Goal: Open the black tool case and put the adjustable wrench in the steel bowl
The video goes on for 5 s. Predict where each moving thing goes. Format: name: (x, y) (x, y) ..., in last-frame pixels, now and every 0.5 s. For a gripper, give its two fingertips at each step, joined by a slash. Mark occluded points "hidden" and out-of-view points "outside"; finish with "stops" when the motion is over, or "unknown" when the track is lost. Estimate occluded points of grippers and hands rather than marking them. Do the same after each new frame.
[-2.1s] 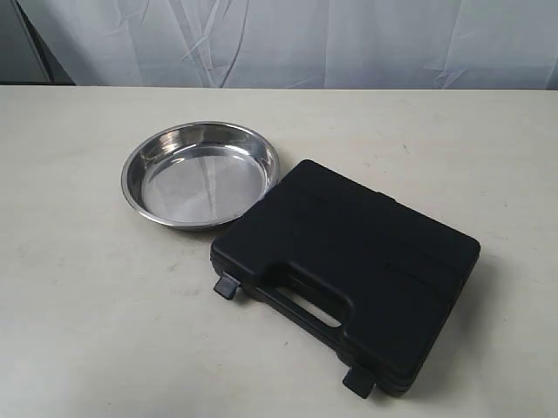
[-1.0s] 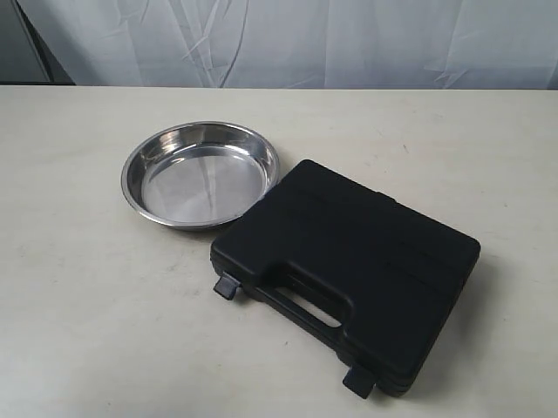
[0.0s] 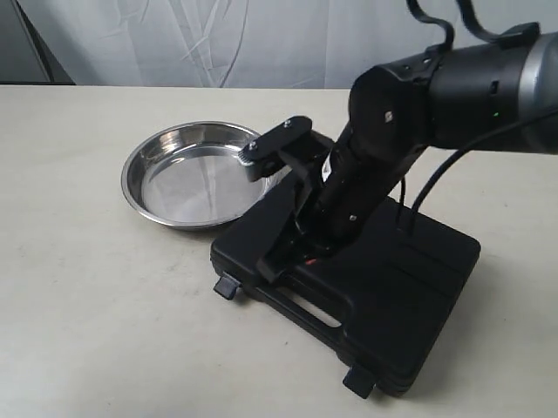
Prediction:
black tool case: (347, 272) (347, 272) (347, 272) (347, 271) (349, 269) (350, 272) (350, 276) (348, 284) (346, 290) (359, 275) (383, 244)
robot's right gripper: (300, 252)/(300, 252) (278, 306)/(301, 280) (286, 333)/(309, 305) (294, 330)/(304, 318) (291, 310)/(302, 298) (280, 326)/(292, 314) (306, 322)/(314, 308) (303, 337)/(312, 323) (300, 337)/(309, 322) (320, 267)/(330, 251) (401, 134)/(410, 120)

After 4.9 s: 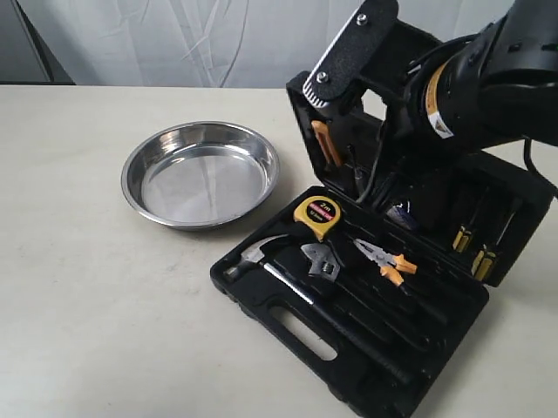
black tool case: (382, 246) (390, 239) (399, 229) (408, 227) (417, 226) (423, 230) (424, 249) stops
black-handled adjustable wrench: (366, 296) (374, 293) (379, 285) (380, 280) (381, 276) stops
robot's right gripper: (391, 141)/(400, 128) (429, 116)/(439, 100) (442, 106)/(454, 90) (481, 99)/(496, 85) (494, 96)/(509, 83) (492, 101)/(516, 80) (508, 101)/(552, 73) (345, 190)/(346, 189) (395, 307)/(395, 307) (386, 182)/(387, 182) (360, 249)/(370, 244)

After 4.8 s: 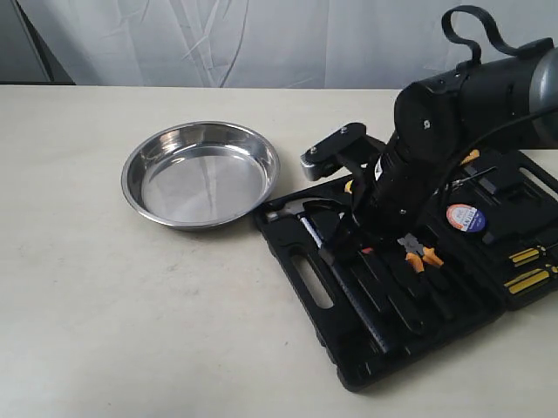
black-handled adjustable wrench: (381, 273) (381, 273) (381, 273) (381, 273) (383, 274) (389, 279) (388, 265) (348, 205) (261, 148) (198, 154) (191, 174)
robot's right gripper: (357, 248)/(357, 248) (347, 257)/(381, 239) (350, 260)/(383, 242) (361, 263)/(374, 256) (360, 279)/(389, 264) (363, 276)/(380, 267) (370, 265)/(387, 256) (334, 206)/(351, 197) (236, 131)/(251, 124) (165, 161)/(178, 151) (172, 175)/(184, 164)

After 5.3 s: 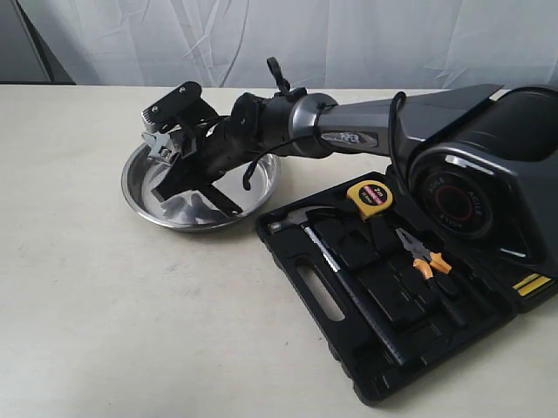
black-handled adjustable wrench: (194, 176) (207, 182) stops
robot's right gripper: (174, 176)/(188, 164) (173, 153)/(173, 152) (200, 110)/(200, 110) (358, 119)/(358, 119) (456, 258)/(456, 258) (495, 206)/(495, 206) outside outside stops

